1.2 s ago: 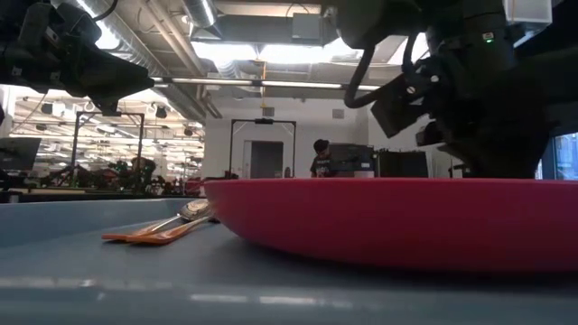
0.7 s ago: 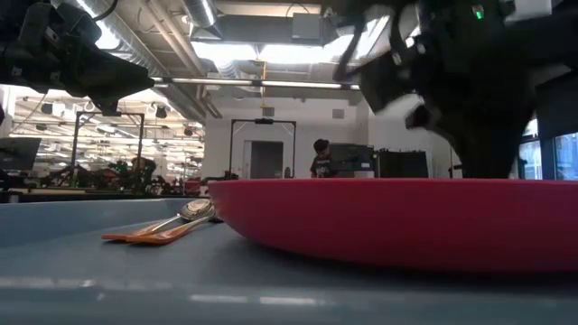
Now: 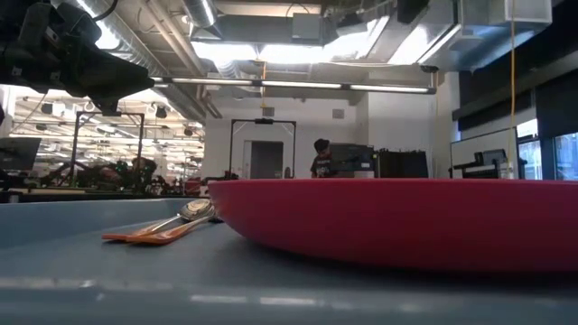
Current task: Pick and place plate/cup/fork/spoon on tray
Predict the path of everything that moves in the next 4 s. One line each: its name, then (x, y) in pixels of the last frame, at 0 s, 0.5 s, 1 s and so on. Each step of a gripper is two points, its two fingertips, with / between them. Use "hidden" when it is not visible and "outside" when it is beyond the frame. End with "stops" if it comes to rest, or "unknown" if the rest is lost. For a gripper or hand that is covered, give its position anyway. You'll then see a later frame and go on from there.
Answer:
robot's right gripper: (394, 39)/(392, 41) (479, 61)/(476, 63) (549, 28)/(544, 30) (532, 66)/(529, 67) (510, 55)/(507, 56) (510, 59)/(507, 60) (510, 60)/(507, 61) (510, 60)/(507, 61) (504, 65)/(501, 66)

